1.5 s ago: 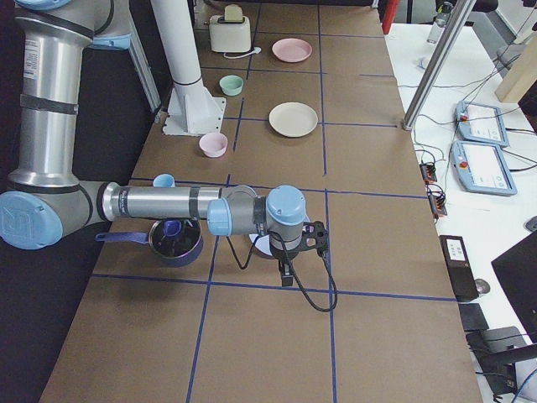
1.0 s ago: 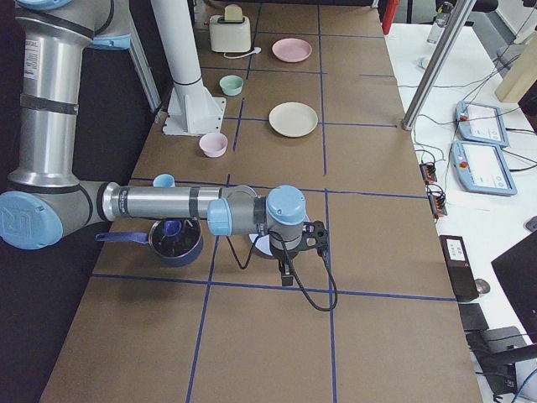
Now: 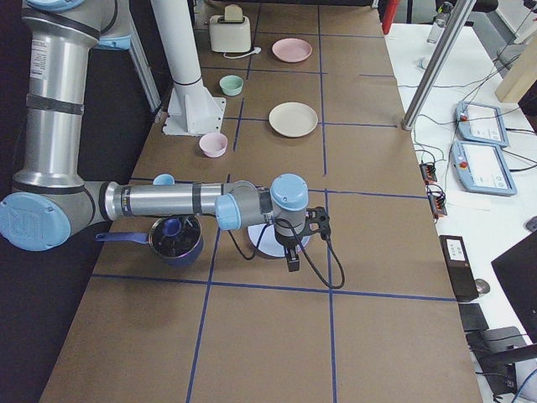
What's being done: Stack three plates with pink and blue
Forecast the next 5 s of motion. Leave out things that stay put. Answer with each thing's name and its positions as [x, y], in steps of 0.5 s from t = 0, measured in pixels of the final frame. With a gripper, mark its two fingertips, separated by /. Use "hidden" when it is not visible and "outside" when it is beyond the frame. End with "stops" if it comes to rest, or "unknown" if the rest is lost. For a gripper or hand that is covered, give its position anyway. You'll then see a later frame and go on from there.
pink plate: [292, 50] [292, 50] [292, 50] [295, 57] [300, 69] [305, 82] [304, 97] [294, 113] [294, 115] stops
robot's left gripper: [300, 4]/[296, 10] [294, 30]/[293, 37] [289, 41]/[289, 45] [287, 44]/[287, 45] [294, 47]/[294, 47] [301, 64]/[301, 64] [296, 89]/[296, 89] [289, 98]/[289, 98] [288, 96]/[289, 99] [299, 64]/[298, 71] [301, 18]/[296, 26]

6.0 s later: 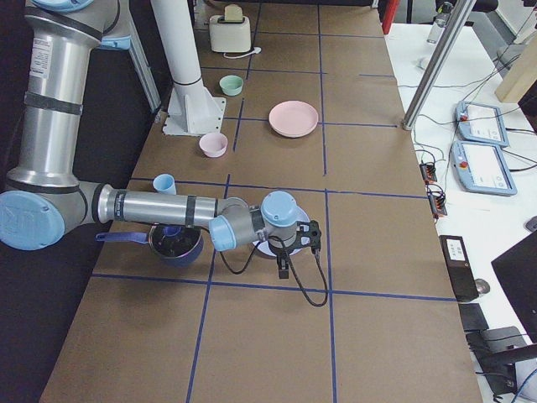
blue plate: [279, 232] [280, 230] [280, 228] [281, 226] [285, 200] [289, 169] [294, 136] [297, 115] stops
robot's right gripper: [282, 245]/[284, 272] [282, 247]/[281, 273] [281, 247]/[280, 268] [280, 255]/[280, 257] [281, 231]/[281, 233] [299, 176]/[299, 177] [292, 138]/[292, 139] [289, 128]/[289, 129] [289, 126]/[288, 131] [300, 126]/[296, 143] [321, 159]/[322, 179]

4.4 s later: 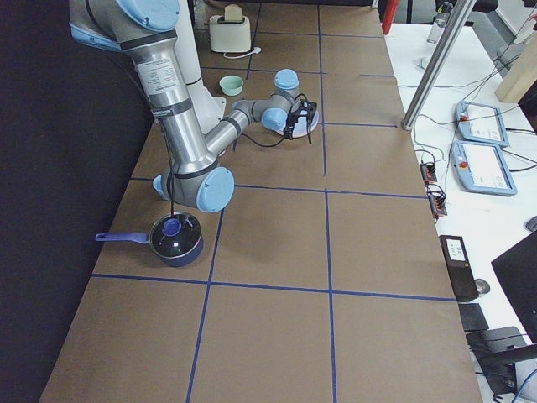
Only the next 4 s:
robot's right gripper: [298, 125]/[293, 141] [320, 153]/[320, 173] [308, 218]/[314, 243] [282, 252]/[285, 281] [278, 256]/[280, 285] stops

